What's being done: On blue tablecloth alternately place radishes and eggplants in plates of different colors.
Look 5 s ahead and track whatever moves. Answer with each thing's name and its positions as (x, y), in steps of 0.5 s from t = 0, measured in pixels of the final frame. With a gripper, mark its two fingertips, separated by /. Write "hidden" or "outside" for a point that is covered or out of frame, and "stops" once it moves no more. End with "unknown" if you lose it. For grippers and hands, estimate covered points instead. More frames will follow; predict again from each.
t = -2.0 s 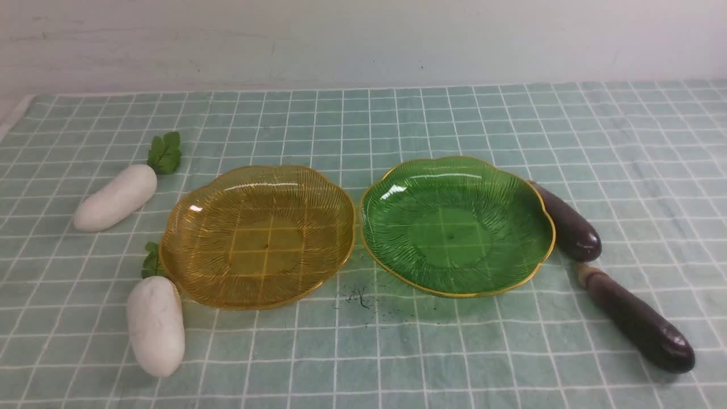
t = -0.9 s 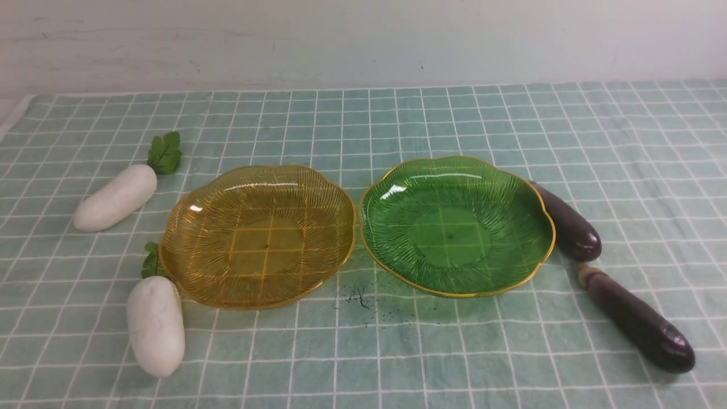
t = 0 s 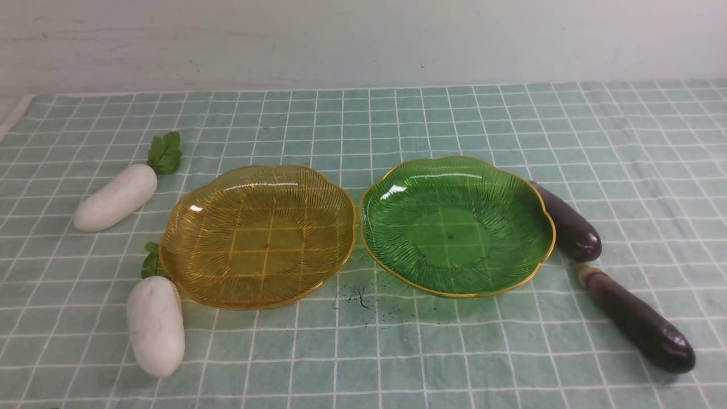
purple eggplant: (638, 320) (638, 320) (638, 320) (638, 320) (639, 320) (632, 311) (574, 275) (517, 239) (455, 234) (428, 236) (428, 237)
purple eggplant: (568, 223) (568, 223) (568, 223) (568, 223) (569, 222) (574, 219) (574, 219) (574, 219) (574, 219) (573, 219) (560, 204)
robot's left gripper: outside outside (134, 397)/(134, 397) outside outside stops
robot's right gripper: outside outside outside (696, 346)/(703, 346) (653, 330)/(690, 323) (645, 349)/(678, 342) (616, 266)/(650, 266) (506, 209)/(532, 208) (508, 214)/(554, 202) (566, 218)/(609, 210) (572, 242)/(599, 235)

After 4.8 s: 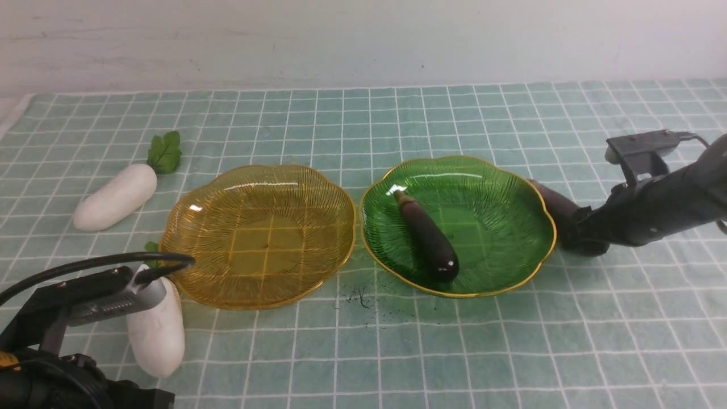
white radish with green leaves: (156, 322) (156, 322) (156, 322) (156, 322) (157, 322) (160, 300) (166, 262) (172, 225) (219, 229) (240, 237) (219, 237)
purple eggplant: (570, 219) (546, 182) (521, 144) (501, 185) (481, 226) (474, 242) stops
robot's left gripper: outside outside outside outside (76, 343)/(133, 335) (123, 337)/(173, 331) (120, 361)/(163, 358) (105, 251)/(152, 247) (278, 248)/(320, 245) (143, 184)/(196, 190) (72, 205)/(123, 206)
robot's right gripper: (566, 243)/(601, 234) (589, 224)/(616, 212) (544, 166)/(574, 164) (484, 243)/(529, 239) (579, 201)/(583, 201) (652, 319)/(652, 319) (653, 322)/(653, 322) (649, 323)/(649, 323) stops

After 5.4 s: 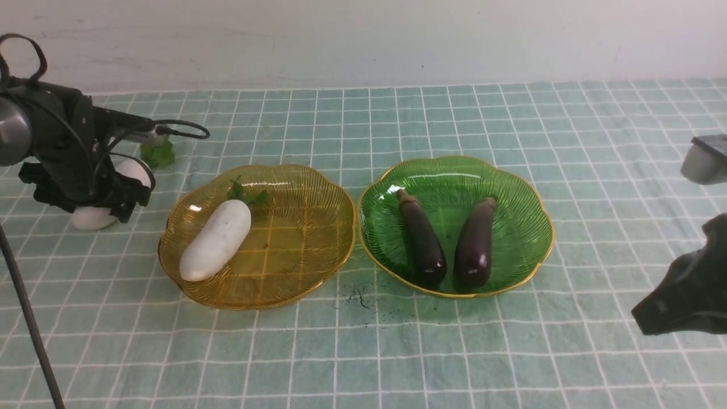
white radish with green leaves: (118, 190) (98, 175) (192, 151) (254, 227) (272, 254) stops
robot's left gripper: (81, 206)/(127, 215) (66, 205)/(102, 210) (160, 198)/(196, 193) (229, 251)/(270, 251) (232, 233)/(266, 233) (246, 225)/(246, 225) (223, 216)/(223, 216) (204, 134)/(204, 134) (132, 53)/(132, 53) (102, 169)/(102, 169) (105, 186)/(105, 186)
robot's right gripper: (645, 320)/(645, 320) (644, 320)/(644, 320) (643, 317)/(643, 317) (683, 345)/(683, 345) outside outside outside outside outside stops

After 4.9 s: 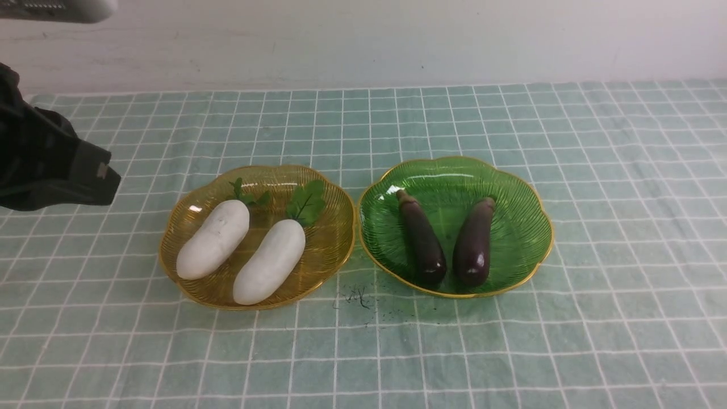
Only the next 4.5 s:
robot's left gripper: (106, 186)/(106, 186) (104, 186)/(104, 186) (98, 185)/(98, 185) (46, 308)/(46, 308) (48, 300)/(48, 300) (59, 348)/(59, 348) outside outside stops

